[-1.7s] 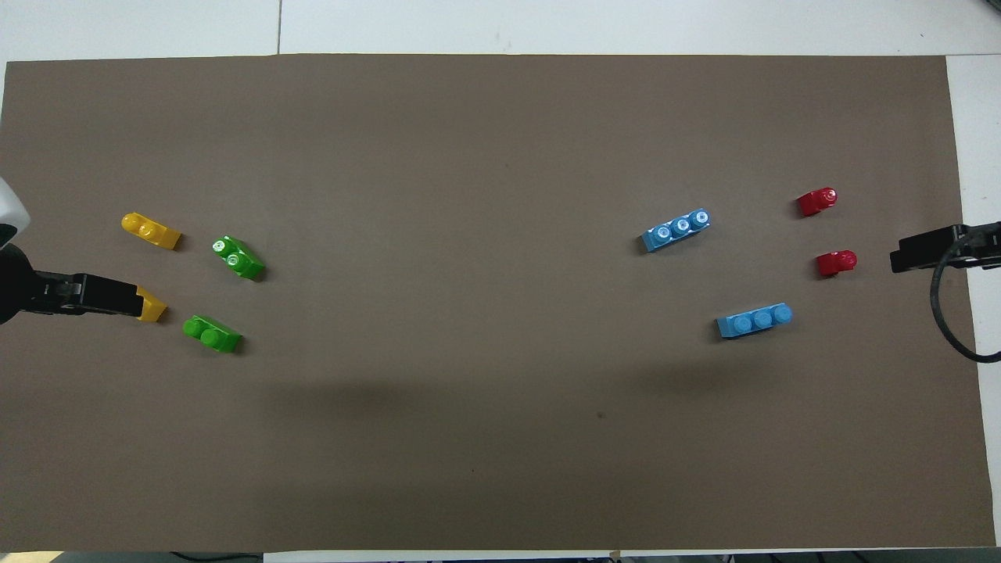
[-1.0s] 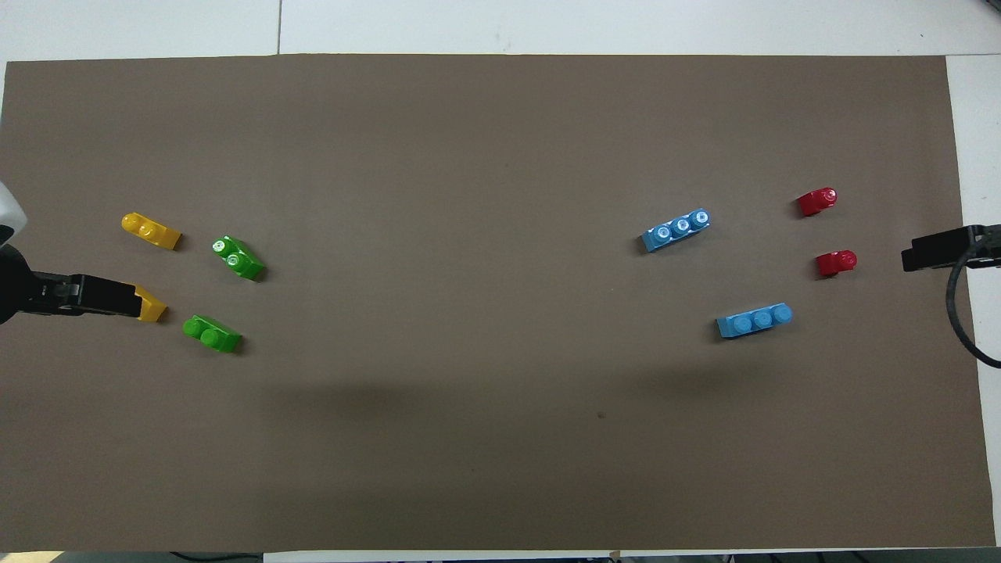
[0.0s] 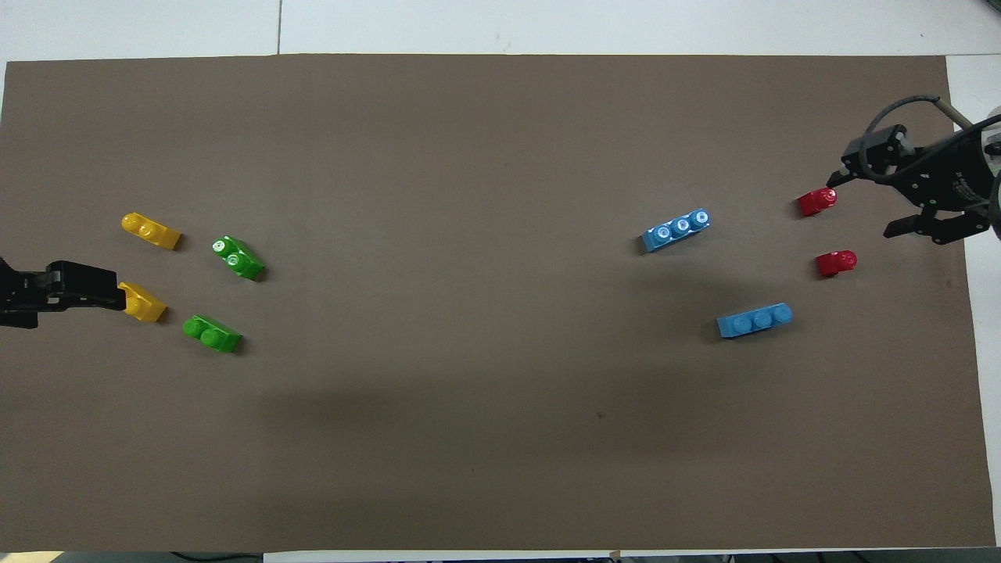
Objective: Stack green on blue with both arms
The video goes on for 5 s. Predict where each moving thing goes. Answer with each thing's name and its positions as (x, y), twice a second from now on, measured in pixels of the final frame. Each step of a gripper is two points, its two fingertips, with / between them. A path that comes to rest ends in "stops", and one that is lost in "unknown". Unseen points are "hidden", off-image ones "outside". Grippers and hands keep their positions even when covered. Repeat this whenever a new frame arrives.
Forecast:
robot's left gripper: (115, 299)/(32, 317) (132, 286)/(61, 330) (175, 271)/(117, 313) (211, 241)/(167, 285) (232, 231)/(193, 275) (255, 241)/(216, 281) (250, 240)/(213, 281) (247, 238)/(210, 279) (241, 241)/(214, 272) (238, 248)/(225, 263) (237, 245)/(223, 260)
robot's right gripper: (884, 226)/(832, 179) (818, 209)/(789, 150) (759, 217)/(739, 158) (723, 243)/(703, 187) (718, 246)/(701, 193) (703, 239)/(688, 185) (697, 240)/(682, 188) (696, 241)/(681, 190) (700, 245)/(685, 194) stops

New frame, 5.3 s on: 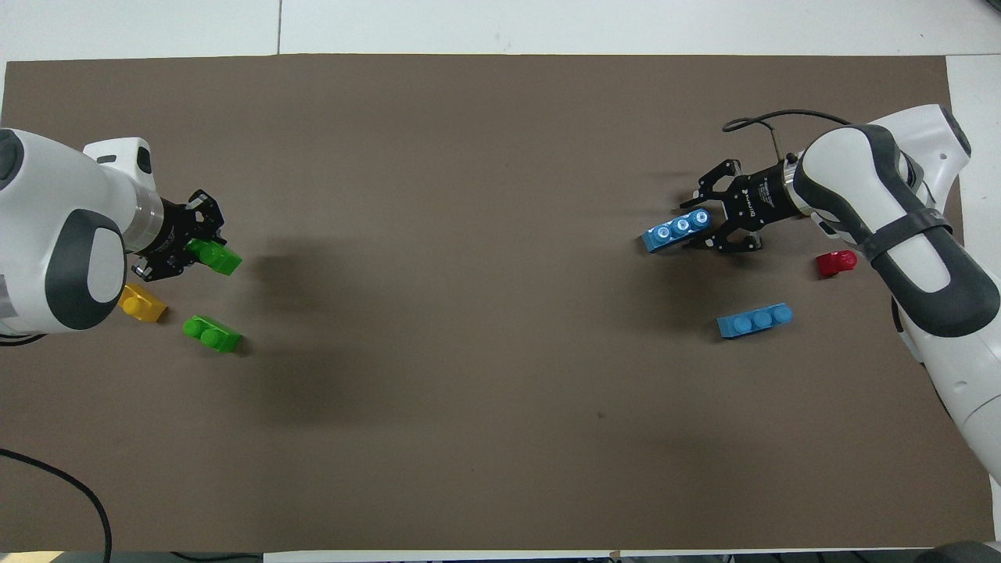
green toy brick: (214, 255) (205, 259) (212, 247) (223, 244) (257, 244) (335, 251) (417, 262) (458, 271) (466, 271) hidden hidden
long blue toy brick: (676, 230) (667, 229) (597, 216) (514, 229) (475, 251) (480, 268) stops
robot's left gripper: (218, 239)/(204, 256) (209, 242)/(195, 263) (213, 231)/(207, 256) (215, 232)/(212, 258) (248, 232)/(247, 258) (326, 238)/(326, 263) (414, 254)/(416, 277) (448, 266)/(451, 287) (456, 262)/(459, 283) stops
robot's right gripper: (693, 240)/(684, 207) (682, 234)/(675, 216) (620, 227)/(616, 207) (523, 242)/(522, 222) (491, 265)/(492, 245) (497, 280)/(497, 260) stops

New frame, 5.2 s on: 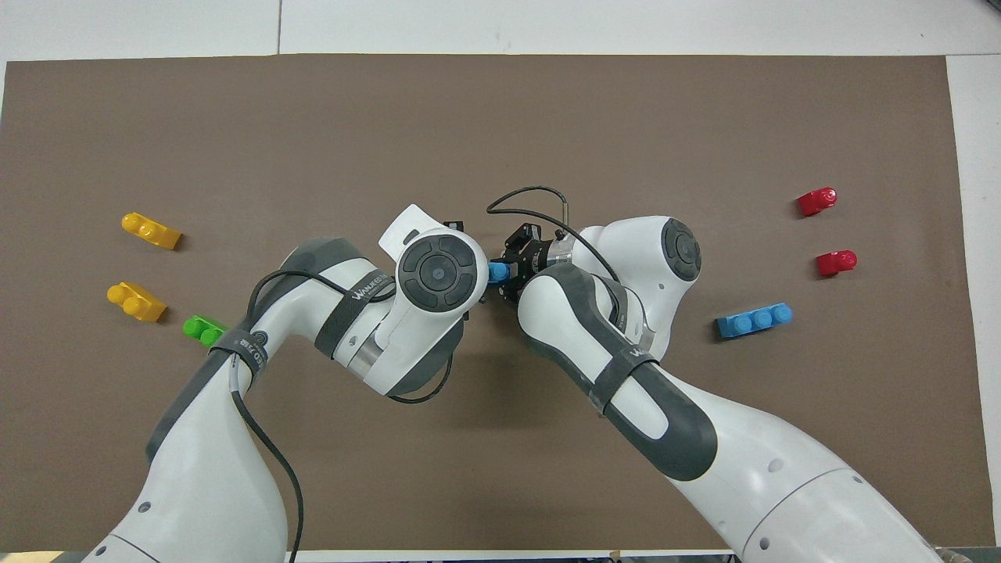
robot's left gripper: (458, 258)/(460, 279) (457, 251)/(460, 294) (445, 241)/(448, 300) (420, 243)/(412, 306) (329, 216)/(300, 276) (212, 219)/(158, 269) (158, 245)/(83, 262) (133, 256)/(51, 263) (140, 265)/(60, 271) (136, 256)/(55, 263) (135, 257)/(54, 264)
robot's right gripper: (495, 283)/(496, 263) (495, 283)/(496, 264) (495, 283)/(496, 264) (499, 292)/(501, 256) (511, 289)/(516, 235) (543, 271)/(549, 215) (665, 259)/(659, 197) (782, 250)/(745, 188) (882, 245)/(812, 215) (964, 260)/(876, 265) (960, 268)/(873, 273)

